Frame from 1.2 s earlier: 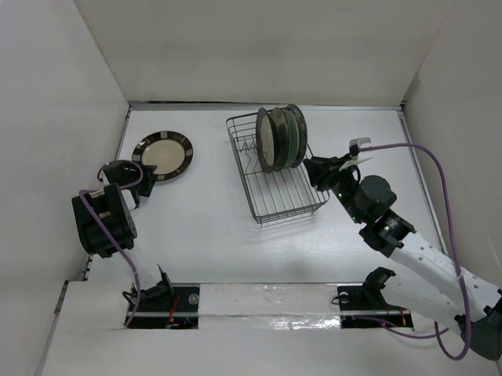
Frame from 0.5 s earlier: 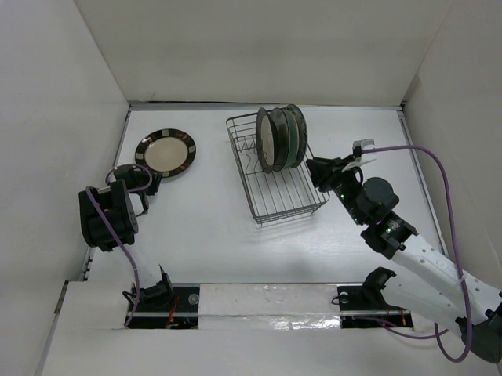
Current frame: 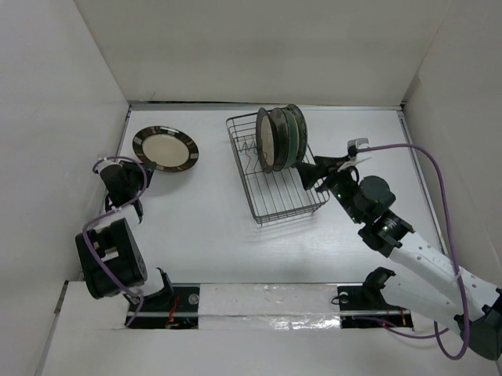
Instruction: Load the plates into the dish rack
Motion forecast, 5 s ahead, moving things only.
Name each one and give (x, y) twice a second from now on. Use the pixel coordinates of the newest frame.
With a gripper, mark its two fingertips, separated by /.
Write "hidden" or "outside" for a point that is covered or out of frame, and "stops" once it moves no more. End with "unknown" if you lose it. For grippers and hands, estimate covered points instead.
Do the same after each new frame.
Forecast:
cream plate with dark patterned rim: (166, 149) (186, 134) (210, 137) (233, 147) (245, 136) (258, 126) (261, 124) (260, 132) (260, 140) stops
robot's left gripper: (152, 164)/(153, 162) (166, 153)/(167, 151) (185, 155)/(186, 154) (202, 162)/(202, 161) (202, 165)/(206, 163) (191, 158)/(201, 154) (195, 159)/(204, 156) stops
robot's right gripper: (295, 162)/(312, 157) (263, 155)/(282, 144) (251, 134)/(272, 126) (245, 143)/(256, 135) (254, 146)/(255, 146) (280, 126)/(282, 126) (275, 111)/(277, 111) (266, 120)/(267, 120) (266, 130)/(267, 130) (264, 138)/(268, 138) (247, 133)/(274, 129)

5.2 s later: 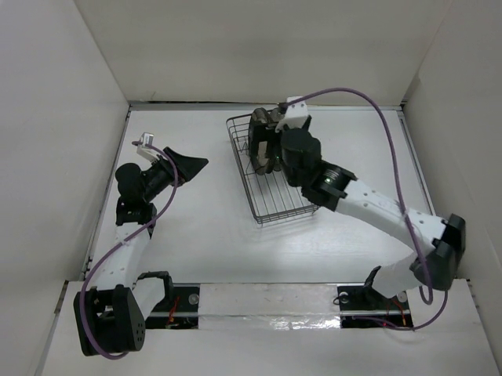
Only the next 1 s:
robot's right gripper: (253, 130)/(284, 127) (360, 148)/(386, 159) unknown

